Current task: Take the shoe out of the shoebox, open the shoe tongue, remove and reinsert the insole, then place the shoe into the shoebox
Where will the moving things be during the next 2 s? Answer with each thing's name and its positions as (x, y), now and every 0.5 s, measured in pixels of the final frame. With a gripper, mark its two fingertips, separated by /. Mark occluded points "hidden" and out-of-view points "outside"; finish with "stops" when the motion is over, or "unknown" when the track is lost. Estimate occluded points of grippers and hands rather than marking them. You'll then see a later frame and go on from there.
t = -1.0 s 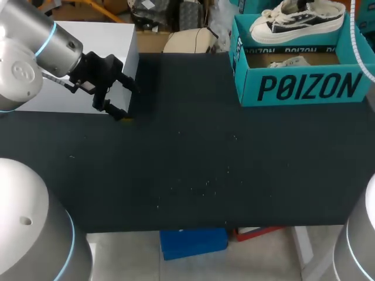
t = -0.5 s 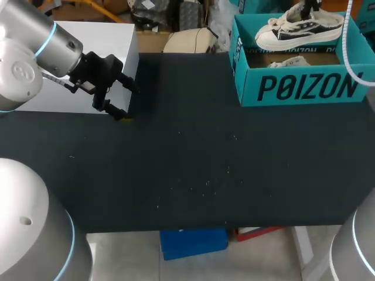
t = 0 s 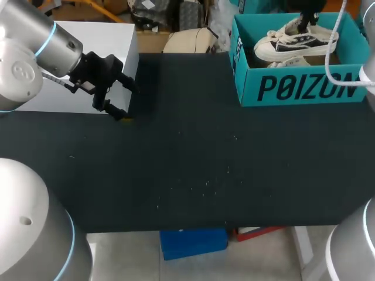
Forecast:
black and white canvas sneaker: (296, 41) (294, 47) (291, 53) stops
robot's right gripper: (296, 36)/(296, 35) (292, 46)/(291, 43) (295, 42)/(293, 32) (292, 25)/(291, 18) (273, 34)/(273, 28)

